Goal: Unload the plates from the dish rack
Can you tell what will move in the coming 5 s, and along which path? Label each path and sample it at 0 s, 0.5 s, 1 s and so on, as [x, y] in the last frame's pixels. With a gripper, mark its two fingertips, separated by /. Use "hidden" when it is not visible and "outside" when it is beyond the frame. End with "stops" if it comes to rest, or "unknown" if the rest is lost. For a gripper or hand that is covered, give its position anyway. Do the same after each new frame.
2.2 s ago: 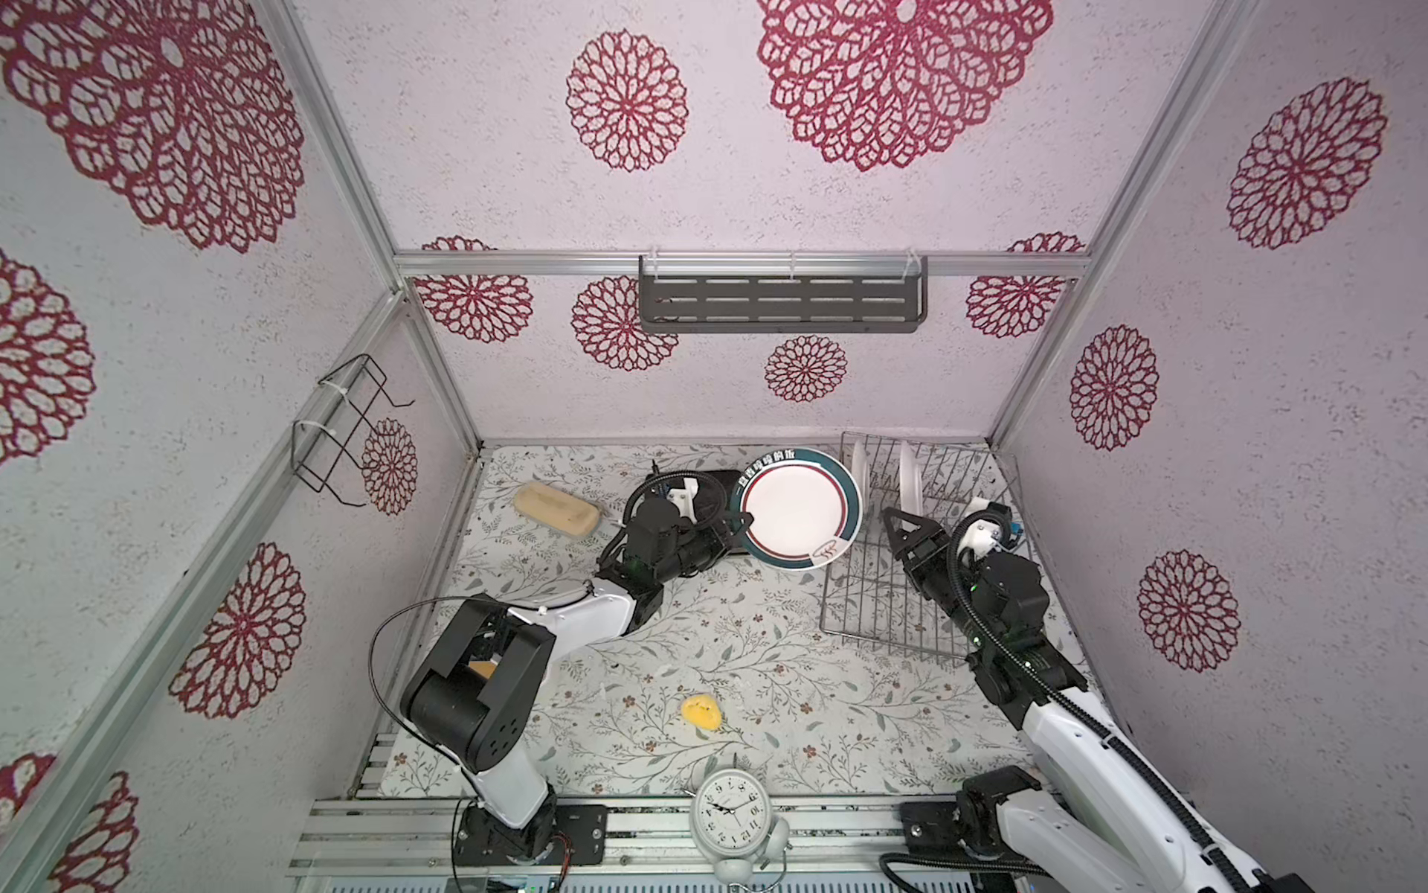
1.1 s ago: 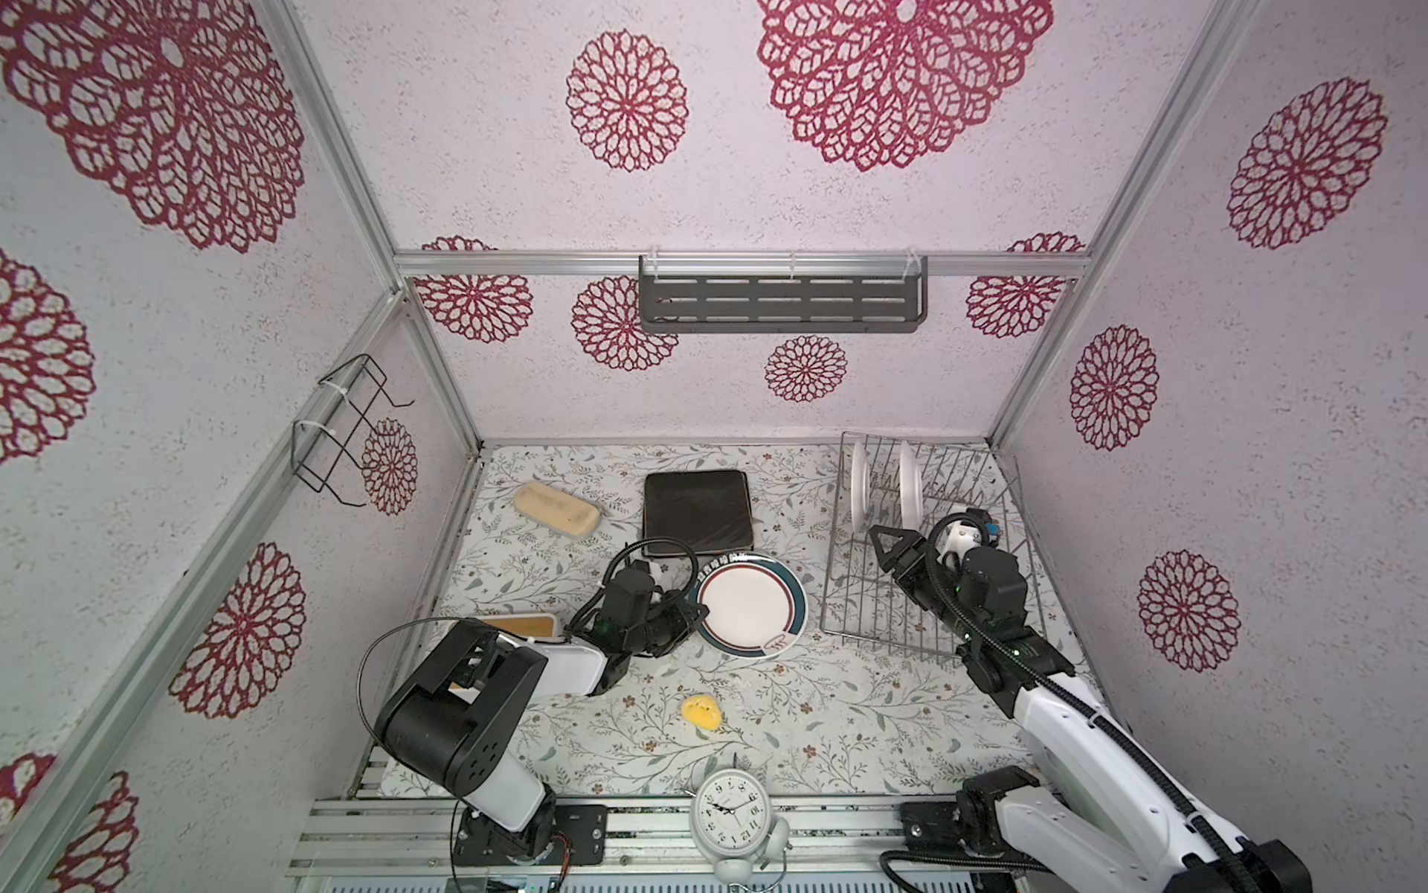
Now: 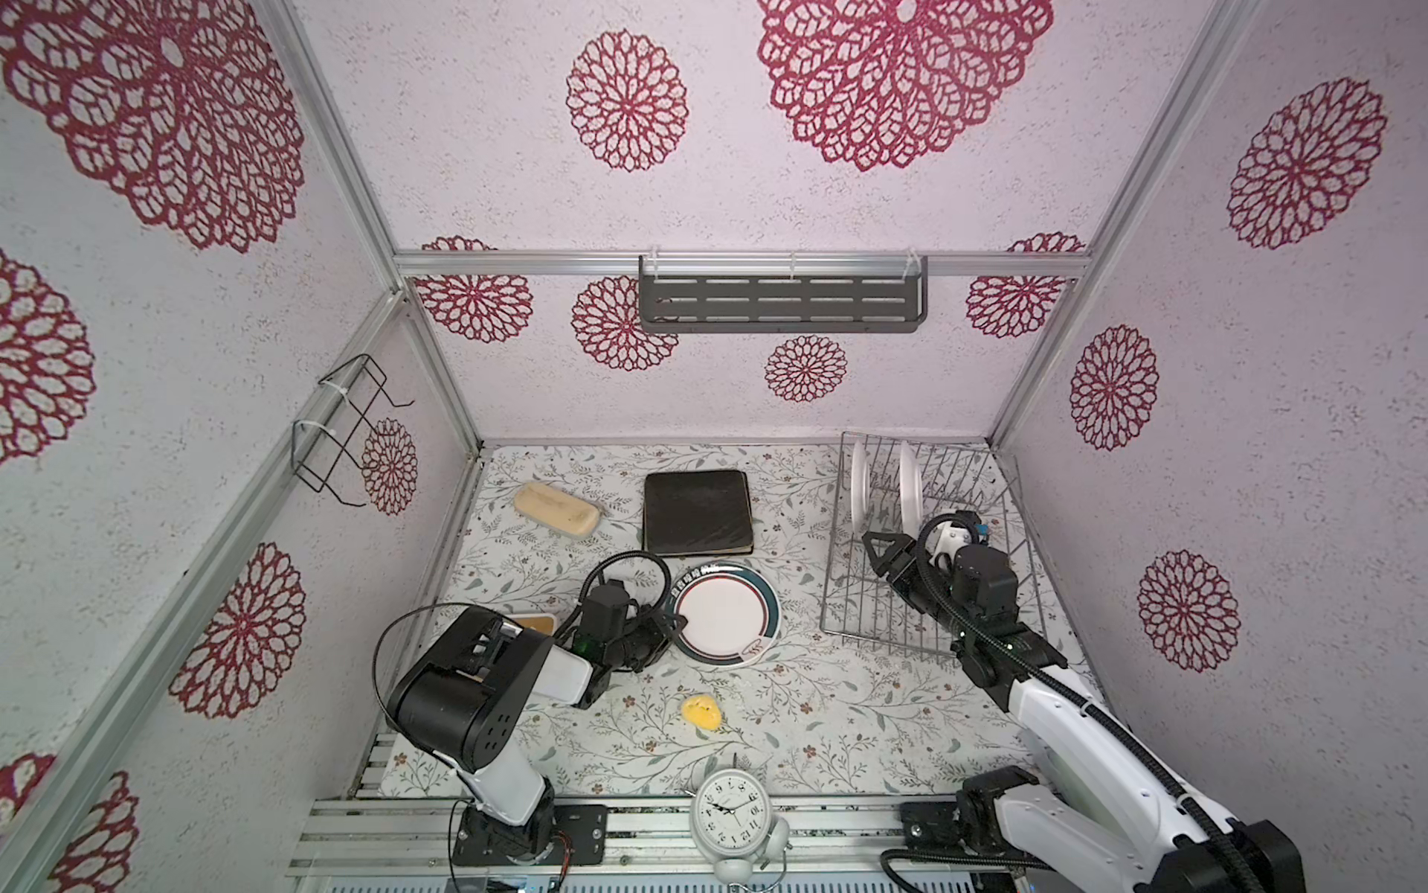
robot's left gripper: [678, 631]/[685, 621] [656, 622]/[676, 605] [642, 577]/[668, 561] [654, 561]/[679, 545] stops
robot's right gripper: [865, 536]/[885, 557] [870, 517]/[895, 537] [863, 479]/[902, 498] [872, 468]/[927, 476] [890, 485]/[932, 487] [902, 492]/[930, 494] [907, 488]/[929, 490] [910, 490]/[925, 491] [915, 490]/[925, 491] stops

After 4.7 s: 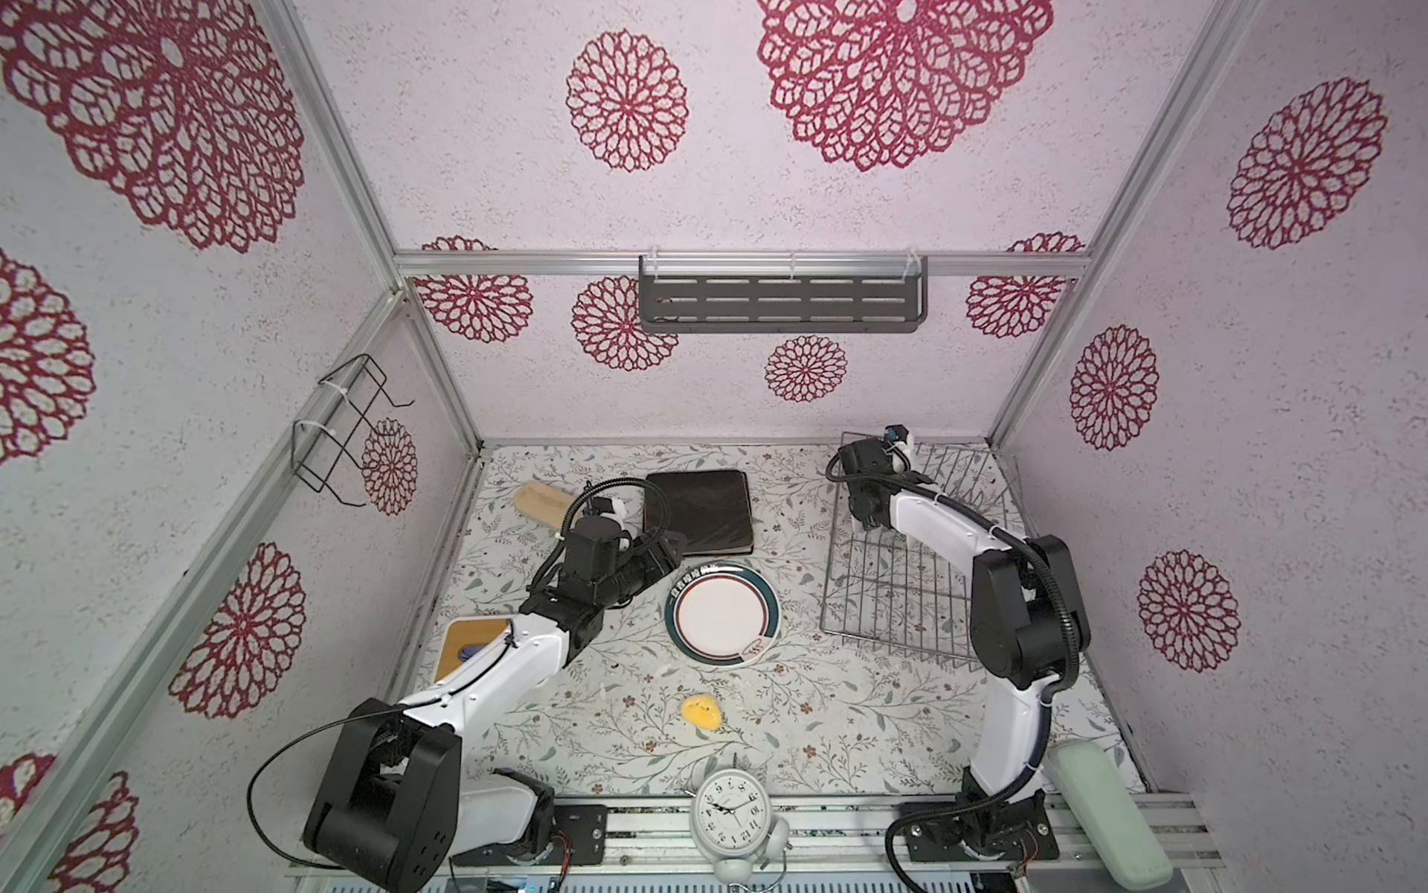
white plate with green rim: [908, 480] [915, 468] [921, 456] [940, 458] [952, 465] [939, 479] [910, 482] [901, 473] [897, 464] stops
robot's left gripper: [662, 557]/[686, 539] [662, 557]/[687, 539] [665, 557]/[690, 539] [683, 518]/[708, 501] [710, 499]/[735, 483] [727, 494]/[752, 478] [758, 487]/[780, 471] [790, 493]/[810, 477] [819, 495]/[839, 480] [829, 491]/[839, 483] [836, 482]/[838, 480]
robot's right gripper: [918, 490]/[926, 490] [925, 481]/[932, 481] [930, 464]/[937, 464] [952, 460]/[960, 461] [977, 477]/[986, 480] [968, 493]/[975, 496] [928, 510]/[933, 514] [925, 495]/[928, 499] [916, 491]/[918, 495] stops

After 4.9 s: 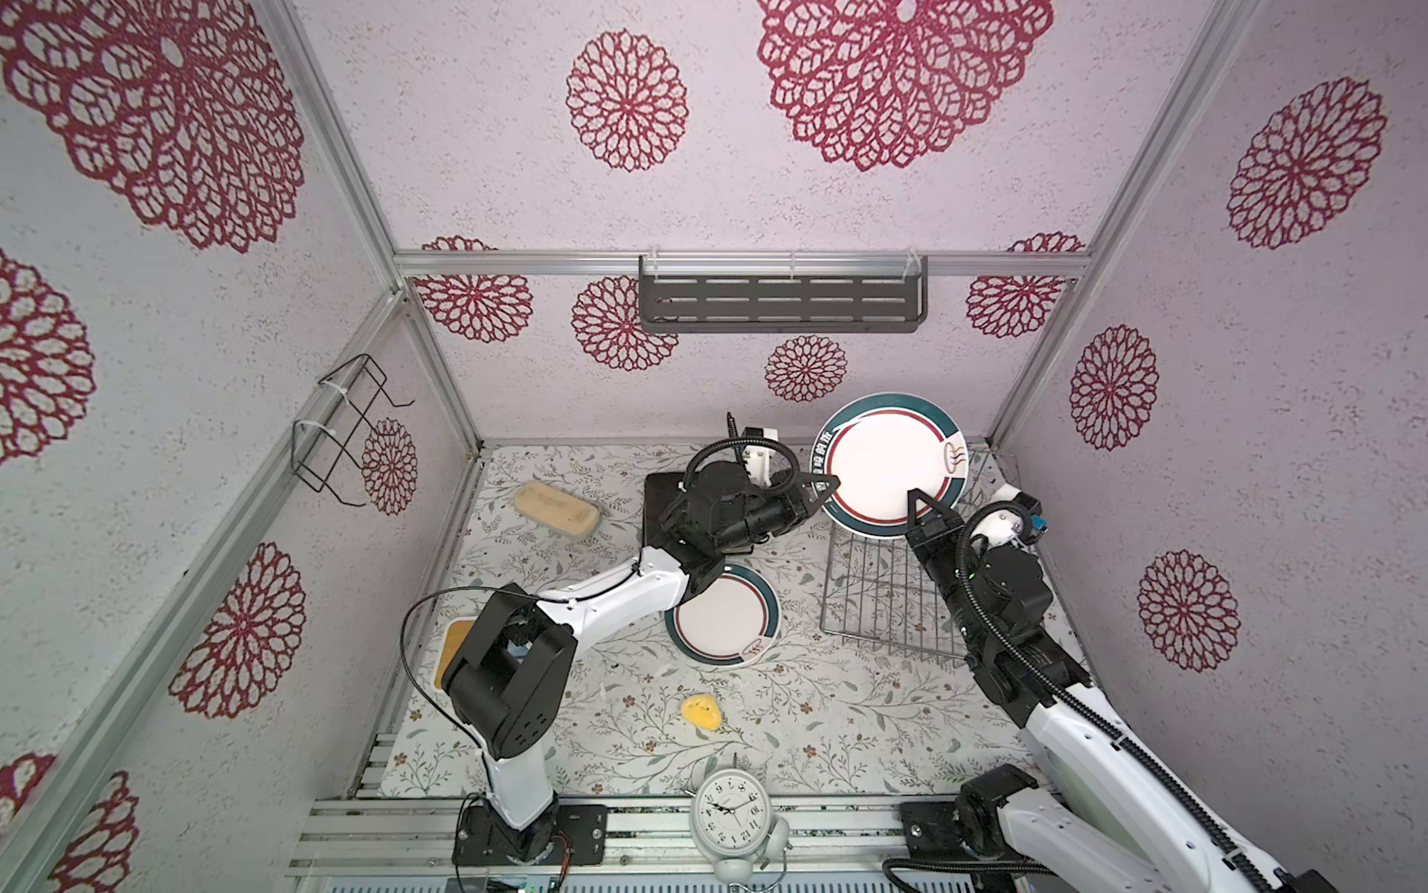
white plate with green rim: [890, 464] [885, 463] [836, 449] [785, 462] [748, 499] [731, 533] [728, 553] [729, 574] [725, 596] [723, 603] [723, 608]
robot's left gripper: [835, 483]/[838, 480] [832, 480]/[834, 478] [788, 469]/[789, 466] [735, 479]/[737, 476] [700, 515]/[702, 513] [690, 548]/[692, 546] [686, 570]/[689, 568] [688, 588]/[690, 585] [683, 609]/[686, 607] [682, 616]/[685, 613] [678, 622]/[684, 616]
robot's right gripper: [910, 492]/[912, 496] [908, 480]/[918, 503] [896, 492]/[916, 525] [889, 501]/[914, 532] [879, 514]/[908, 543] [869, 535]/[899, 560] [858, 556]/[890, 580] [848, 566]/[881, 590] stops

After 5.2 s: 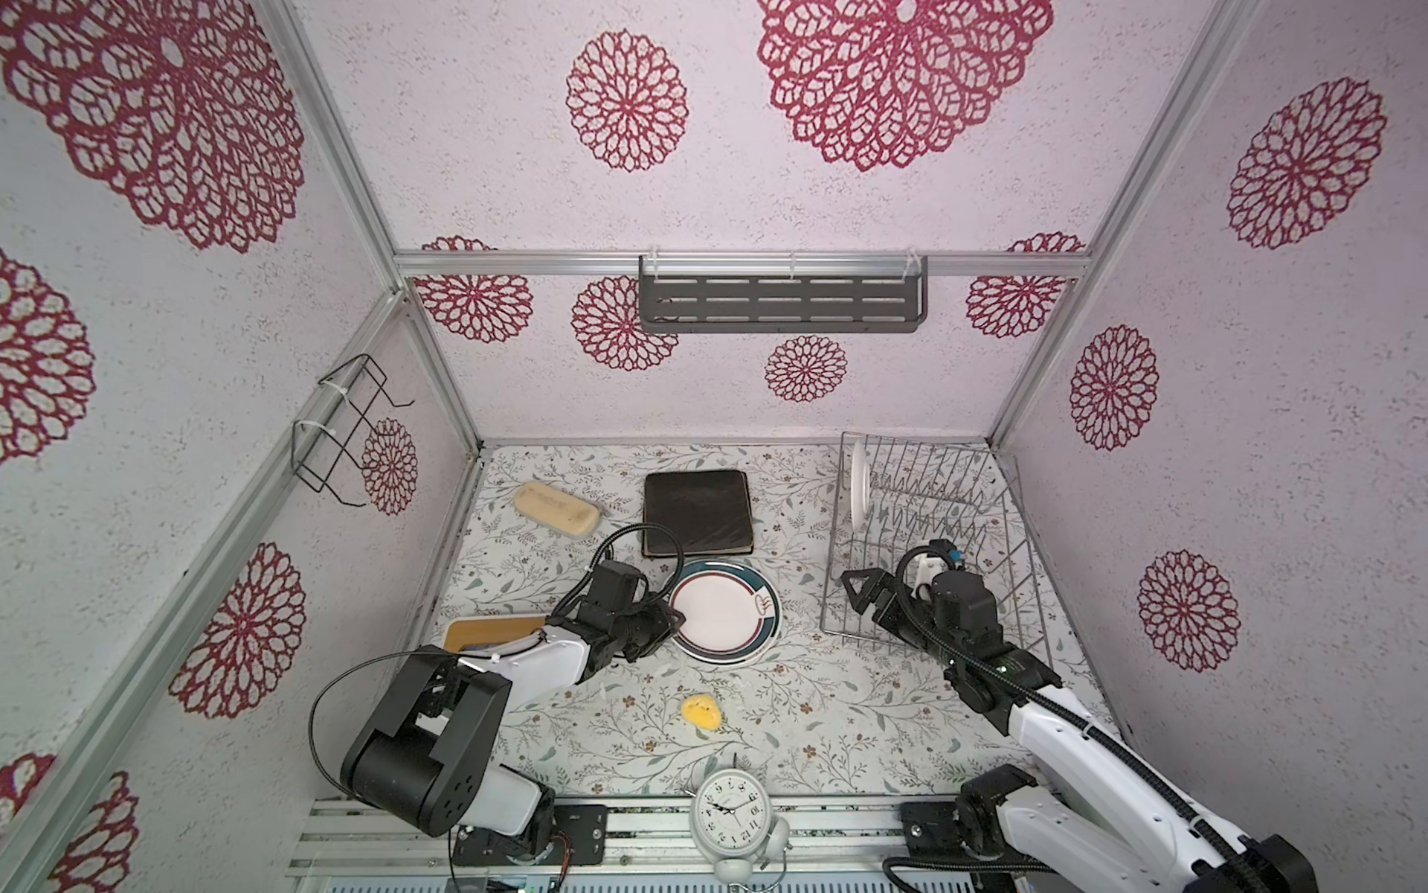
robot's left gripper: [675, 628]/[684, 619] [660, 617]/[689, 597] [656, 621]/[692, 602] [658, 586]/[692, 568] [664, 577]/[698, 559] stops
robot's right gripper: [843, 577]/[879, 600] [843, 575]/[879, 599] [845, 573]/[884, 595] [870, 521]/[929, 538] [842, 479]/[900, 489] [850, 485]/[887, 486] [855, 483]/[879, 482] stops

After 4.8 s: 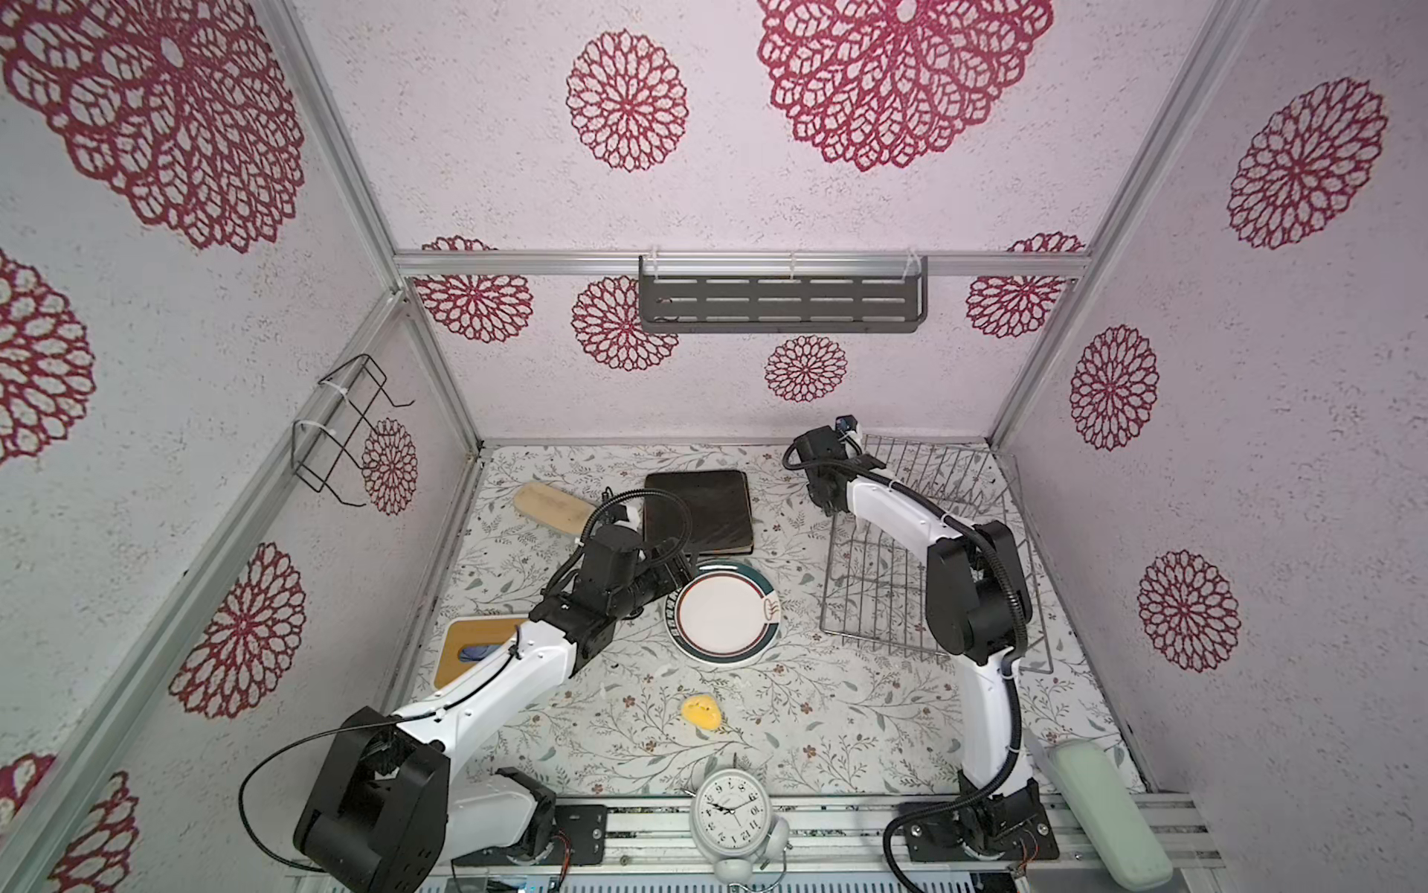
smaller white plate with green rim: [859, 482] [864, 467] [871, 457] [882, 456] [897, 467] [873, 485] [824, 496] [798, 496] [789, 497] [788, 500] [771, 511]
robot's left gripper: [664, 567]/[697, 550] [664, 568]/[697, 550] [664, 566]/[696, 549] [665, 565]/[697, 547] [680, 526]/[711, 507] [704, 522]/[728, 501] [723, 520]/[743, 498] [737, 509]/[753, 490] [743, 506]/[751, 496] [745, 501]/[746, 499] [727, 509]/[728, 507]
robot's right gripper: [864, 479]/[871, 479] [869, 465]/[876, 465] [876, 455]/[883, 455] [887, 450]/[895, 451] [910, 472]/[919, 474] [895, 491]/[902, 494] [841, 499]/[846, 502] [818, 502]/[822, 505] [808, 502]/[811, 505] [807, 500]/[813, 508] [808, 488]/[824, 509]

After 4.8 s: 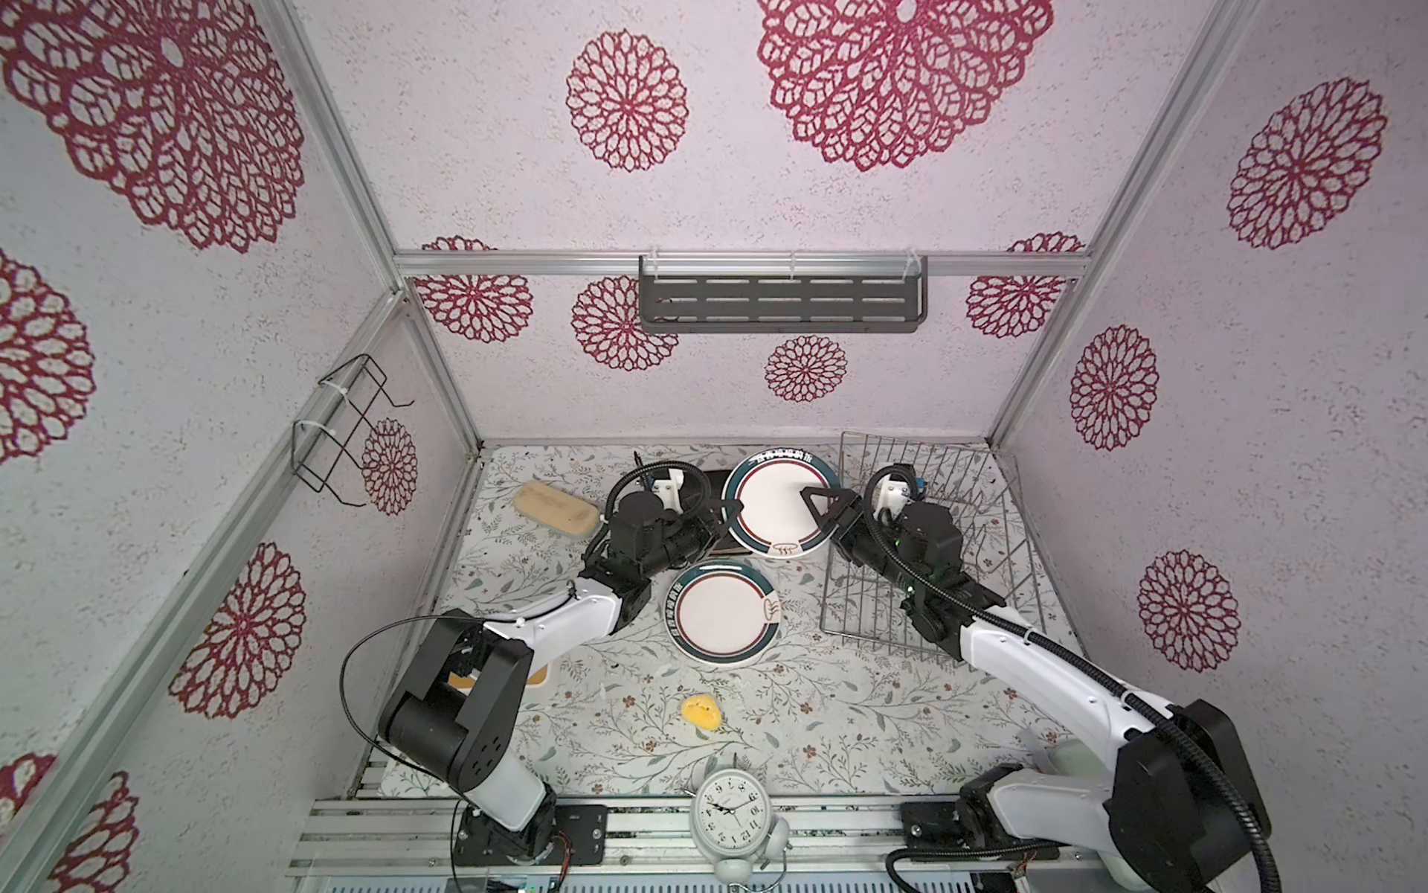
smaller white plate with green rim: [781, 505] [755, 521] [733, 545] [723, 583] [721, 597] [721, 604] stops
robot's left gripper: [739, 507]/[740, 504] [705, 516]/[707, 514] [693, 547]/[695, 545] [683, 581]/[685, 579] [681, 598]/[683, 596] [683, 601]/[685, 599] [682, 604]/[687, 598] [672, 611]/[687, 599] [664, 608]/[686, 593] [659, 605]/[691, 587] [602, 546]/[656, 529]
robot's right gripper: [804, 491]/[819, 510] [814, 496]/[831, 517] [811, 537]/[838, 556] [815, 551]/[847, 566] [814, 560]/[848, 574] [814, 562]/[849, 576] [815, 562]/[850, 577] [815, 563]/[850, 577] [815, 566]/[851, 580] [816, 568]/[853, 582] [824, 559]/[870, 571]

